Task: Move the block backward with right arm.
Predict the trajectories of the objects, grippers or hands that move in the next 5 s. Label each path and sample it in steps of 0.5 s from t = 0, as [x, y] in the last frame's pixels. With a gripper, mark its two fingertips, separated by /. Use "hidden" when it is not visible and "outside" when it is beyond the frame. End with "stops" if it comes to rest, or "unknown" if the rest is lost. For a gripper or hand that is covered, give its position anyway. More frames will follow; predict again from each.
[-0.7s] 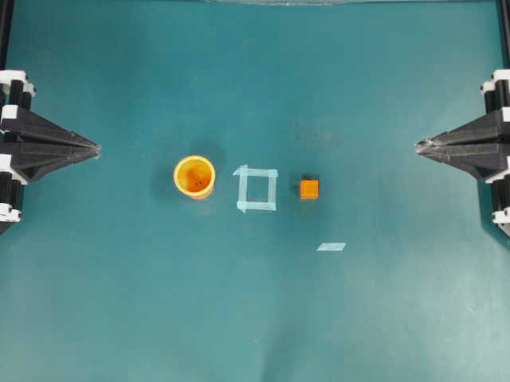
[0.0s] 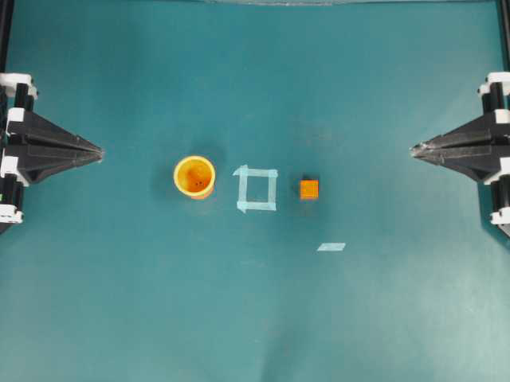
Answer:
orange block: [309, 189] [309, 189] [309, 189] [309, 189] [309, 189] [309, 189] [309, 189] [309, 189] [309, 181] [310, 163] [309, 142]
robot's right gripper: [424, 165]/[422, 144] [413, 170]/[410, 127] [367, 179]/[366, 130] [322, 189]/[323, 144] [313, 201]/[314, 155] [312, 215]/[311, 170] [306, 217]/[305, 173] [305, 210]/[305, 177] [303, 205]/[303, 171] [304, 188]/[305, 151] [301, 170]/[304, 133]

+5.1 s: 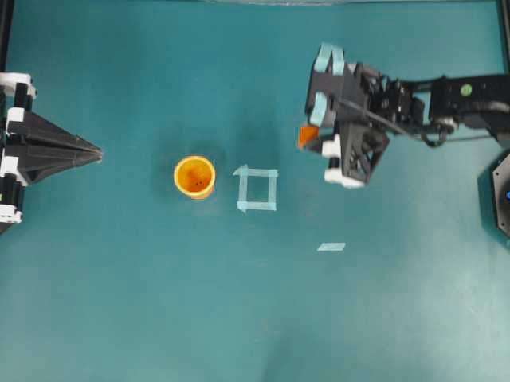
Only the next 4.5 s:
orange block: [308, 137] [305, 78] [312, 36] [314, 27] [316, 21] stops
robot's right gripper: [300, 155]/[304, 119] [292, 94]/[301, 59] [298, 55]/[311, 21] [301, 39]/[315, 7] stops

